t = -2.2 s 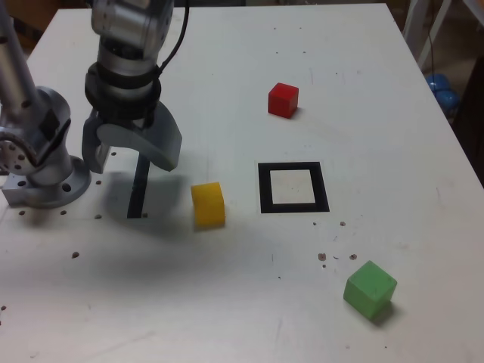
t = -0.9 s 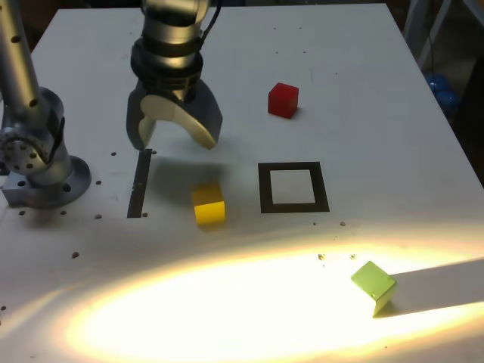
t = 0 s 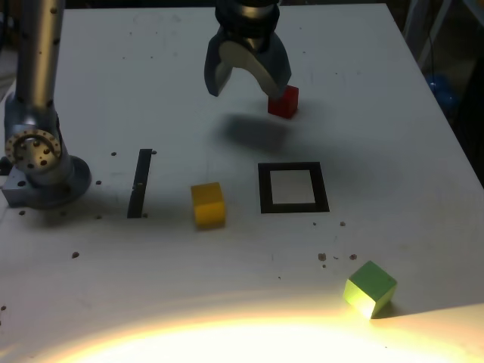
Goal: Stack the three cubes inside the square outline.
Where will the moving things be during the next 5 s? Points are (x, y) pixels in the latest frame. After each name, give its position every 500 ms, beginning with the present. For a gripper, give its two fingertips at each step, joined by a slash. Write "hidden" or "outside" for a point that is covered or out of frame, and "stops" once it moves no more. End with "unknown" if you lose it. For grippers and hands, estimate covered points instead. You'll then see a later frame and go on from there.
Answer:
red cube: (283, 101) (283, 101) (282, 101) (275, 100) (275, 107) (279, 130) (282, 160) (285, 172) (286, 176) (287, 178) (287, 180)
gripper: (277, 110)/(224, 88) (300, 106)/(253, 84) (296, 112)/(262, 95) (282, 106)/(266, 98) (282, 109)/(266, 101) (291, 132)/(271, 127) (291, 167)/(270, 162) (293, 178)/(272, 173) (332, 184)/(269, 169) (307, 162)/(243, 149) (252, 169)/(186, 161)

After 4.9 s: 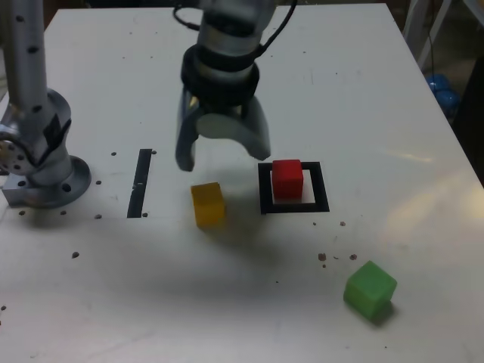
yellow cube: (208, 204) (208, 204) (208, 204) (202, 204) (217, 190) (247, 168) (273, 150) (284, 150) (288, 154) (291, 157) (291, 157)
gripper: (259, 163)/(194, 155) (234, 197)/(168, 187) (223, 218)/(173, 209) (203, 215)/(183, 212) (201, 211)/(182, 208) (247, 170)/(227, 167) (281, 159)/(262, 156) (291, 162)/(271, 158) (325, 169)/(272, 159) (335, 170)/(268, 156) (348, 145)/(276, 131)

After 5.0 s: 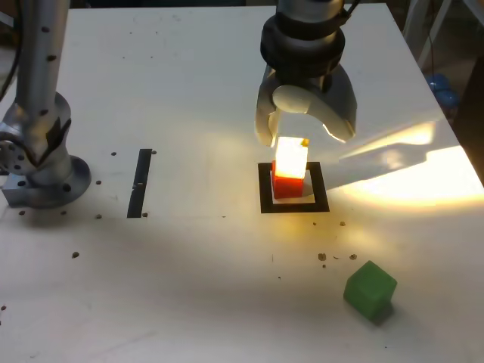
green cube: (370, 290) (370, 290) (370, 290) (370, 290) (370, 290) (368, 289) (358, 283) (336, 221) (314, 158) (298, 122) (293, 126)
gripper: (348, 145)/(276, 131) (389, 184)/(316, 143) (403, 252)/(333, 198) (406, 311)/(342, 252) (400, 344)/(345, 290) (365, 311)/(345, 292) (361, 309)/(342, 290) (351, 216)/(329, 203) (317, 142)/(294, 137) (302, 142)/(281, 137) (321, 148)/(278, 138)

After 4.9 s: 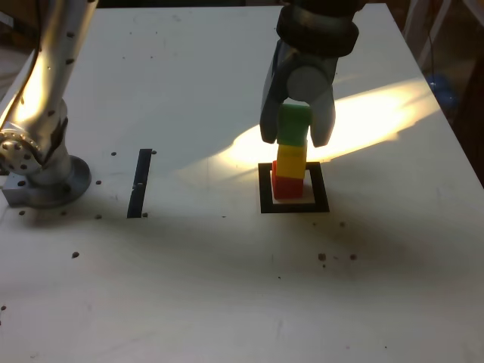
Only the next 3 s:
gripper: (303, 144)/(279, 139) (341, 153)/(272, 135) (340, 143)/(267, 127) (269, 128)/(199, 111) (206, 159)/(140, 143) (174, 171)/(108, 154) (167, 176)/(101, 160)

